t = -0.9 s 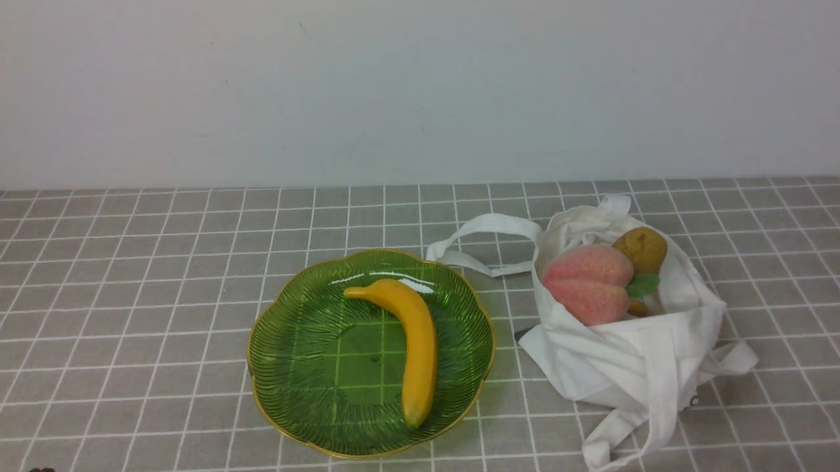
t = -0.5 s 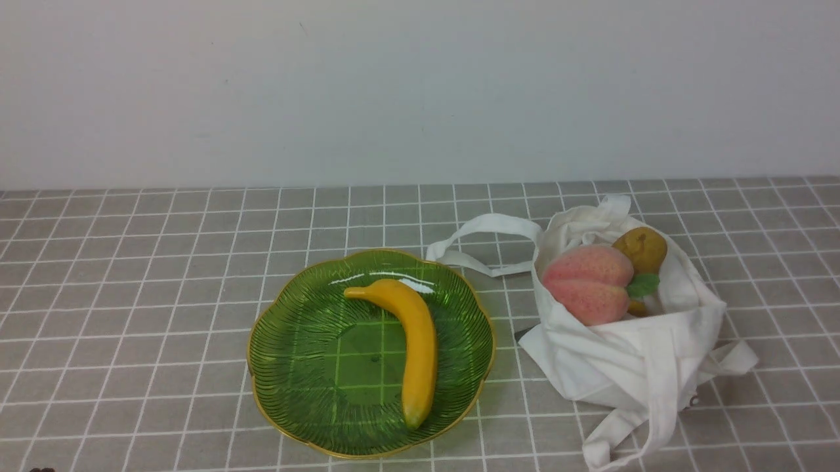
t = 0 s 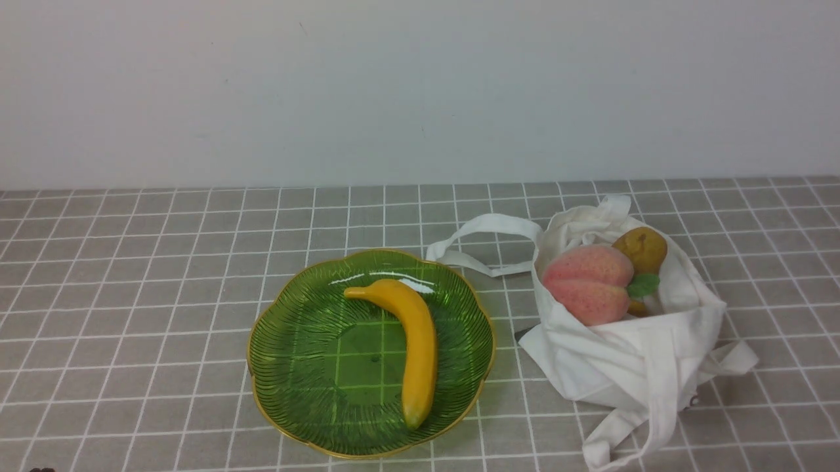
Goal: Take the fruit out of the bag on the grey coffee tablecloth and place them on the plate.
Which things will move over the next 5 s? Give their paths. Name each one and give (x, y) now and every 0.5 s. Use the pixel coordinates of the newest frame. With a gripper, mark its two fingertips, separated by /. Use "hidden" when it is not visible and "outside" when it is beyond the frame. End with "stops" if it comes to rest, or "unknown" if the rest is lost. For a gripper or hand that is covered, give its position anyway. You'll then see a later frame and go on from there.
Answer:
pink peach with green leaf: (591, 283) (591, 283) (591, 283) (591, 283) (591, 283) (591, 283) (590, 285) (600, 281) (497, 273) (379, 277) (356, 341)
robot's right gripper: outside outside outside (801, 261)/(801, 261) (611, 224)/(632, 220) (569, 265)/(633, 255) (565, 281)/(626, 272) (573, 285)/(628, 275) (582, 171)/(642, 161) (356, 289)/(408, 256) (337, 344)/(386, 312)

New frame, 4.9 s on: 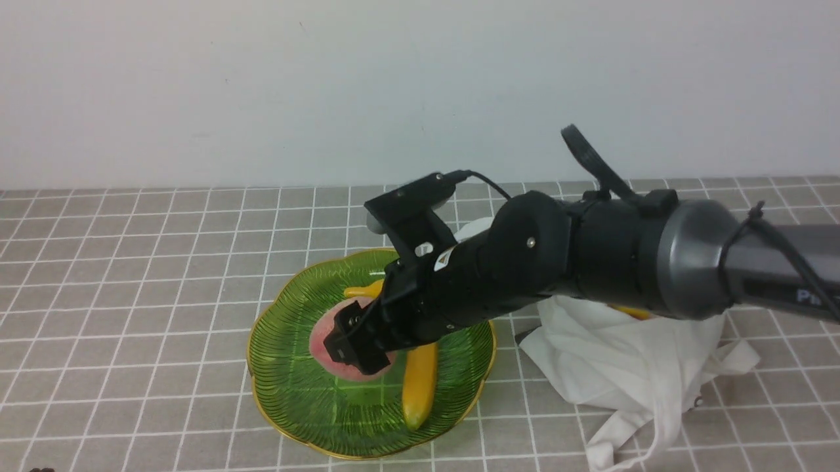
pink peach with green leaf: (356, 338) (357, 354) (358, 370) (359, 390) (360, 399) stops
robot's right gripper: (337, 344)/(386, 313) (333, 343)/(388, 308) (408, 236)/(451, 210) outside outside outside outside outside outside outside outside

